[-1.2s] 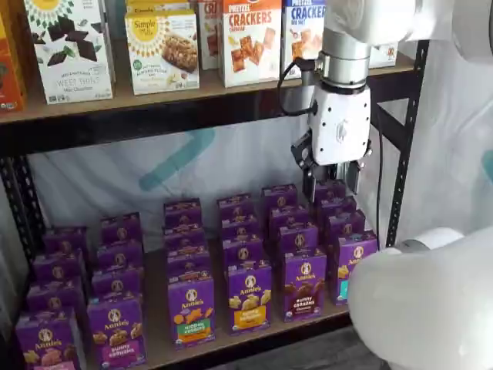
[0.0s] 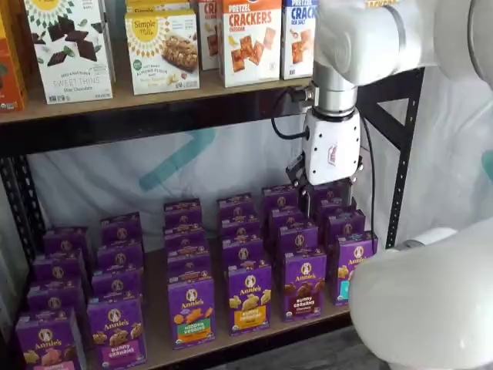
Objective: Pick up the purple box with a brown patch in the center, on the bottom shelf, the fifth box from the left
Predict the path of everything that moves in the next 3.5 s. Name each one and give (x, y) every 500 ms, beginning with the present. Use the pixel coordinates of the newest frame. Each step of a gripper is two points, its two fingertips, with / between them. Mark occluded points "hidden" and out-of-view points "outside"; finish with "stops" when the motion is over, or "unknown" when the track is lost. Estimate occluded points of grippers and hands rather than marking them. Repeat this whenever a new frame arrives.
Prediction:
white robot gripper with black fingers: (307, 218)/(348, 207) (300, 236)/(340, 225) (296, 256)/(335, 247) (294, 265)/(331, 257) (291, 271)/(326, 264) (288, 277)/(322, 271) (286, 270)/(318, 264) (285, 266)/(316, 260)

